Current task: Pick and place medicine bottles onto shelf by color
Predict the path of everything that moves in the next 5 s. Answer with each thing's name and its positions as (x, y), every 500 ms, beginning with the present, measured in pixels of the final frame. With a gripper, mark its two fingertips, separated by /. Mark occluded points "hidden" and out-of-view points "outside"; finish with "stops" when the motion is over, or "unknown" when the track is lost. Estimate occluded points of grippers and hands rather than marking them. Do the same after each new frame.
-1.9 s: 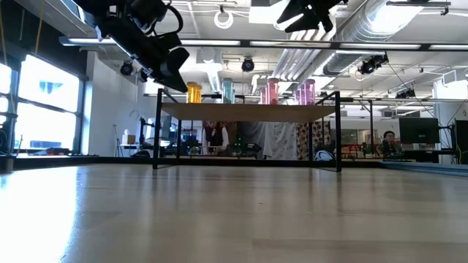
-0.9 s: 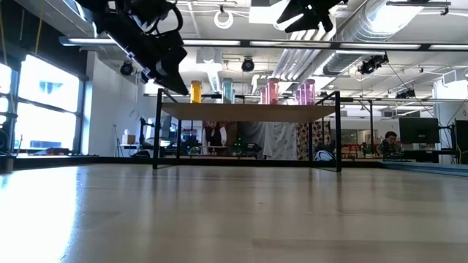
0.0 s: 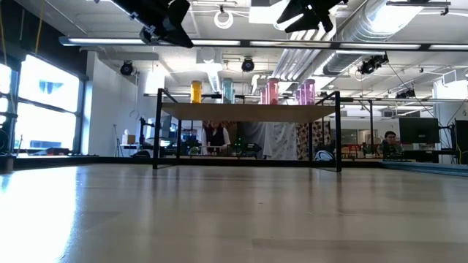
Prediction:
robot's left gripper: (192, 47)/(193, 46) (196, 34)/(197, 34) (187, 57)/(188, 56) (186, 80)/(186, 80) (182, 89)/(182, 89) (185, 96)/(185, 96) (187, 95)/(187, 95) (181, 99)/(181, 99) (182, 100)/(182, 100) (189, 101)/(189, 101) (190, 102)/(190, 102)

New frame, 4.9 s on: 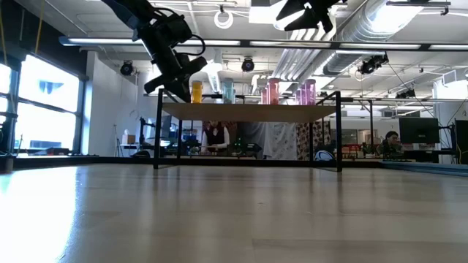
robot's left gripper: (190, 102)/(190, 102) (192, 101)/(192, 101) (194, 100)/(194, 100) (191, 94)/(191, 94) (182, 55)/(182, 55) (171, 26)/(171, 26) (140, 40)/(140, 40) (131, 55)/(131, 55) (129, 76)/(129, 76) stops
robot's right gripper: (276, 20)/(284, 29) (276, 20)/(284, 29) (276, 20)/(284, 29) (277, 22)/(285, 31) (277, 20)/(285, 30) (282, 13)/(289, 22) outside/(310, 2) outside (322, 31)/(324, 44) (349, 44)/(346, 59) (365, 54)/(357, 70)

